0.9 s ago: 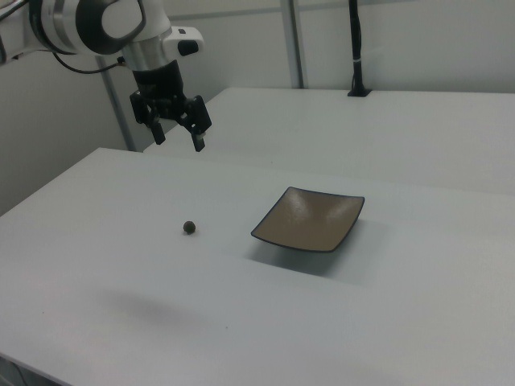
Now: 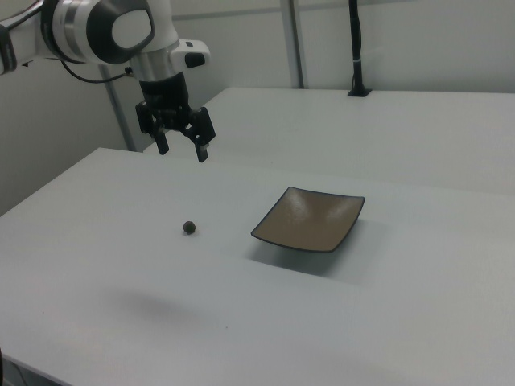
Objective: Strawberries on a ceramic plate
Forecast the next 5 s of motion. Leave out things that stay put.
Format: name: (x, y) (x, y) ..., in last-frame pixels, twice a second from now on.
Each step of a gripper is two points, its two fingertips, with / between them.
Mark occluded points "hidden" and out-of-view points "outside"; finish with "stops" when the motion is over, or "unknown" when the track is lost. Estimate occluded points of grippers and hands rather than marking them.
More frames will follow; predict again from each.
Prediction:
small dark strawberry: (189, 228) (189, 228) (189, 228) (189, 228) (189, 228) (189, 228) (190, 228) (191, 228) (189, 220) (180, 197) (183, 181)
gripper: (203, 160)/(168, 153) (207, 168)/(172, 161) (202, 175)/(168, 170) (203, 185)/(170, 183) (201, 198)/(169, 199) (203, 210)/(172, 211) (204, 218)/(173, 220) (206, 226)/(178, 229) (199, 230)/(188, 231) (193, 212)/(182, 214) (179, 178)/(166, 179)

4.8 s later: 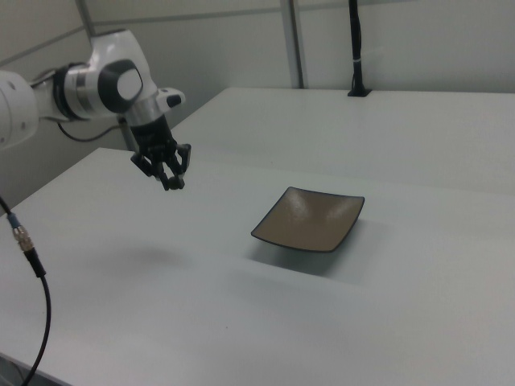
small dark strawberry: (174, 183) (199, 178) (225, 174) (259, 184) (297, 201) (304, 209) (305, 215) (306, 221) stops
gripper: (182, 188)/(170, 189) (186, 169)/(173, 169) (221, 175)/(208, 174) (279, 191)/(266, 191) (310, 208)/(297, 207) (315, 219)/(303, 219) (319, 219)/(301, 219) (320, 200)/(285, 200) (271, 179)/(233, 175) (216, 165)/(182, 157) (186, 163)/(153, 157)

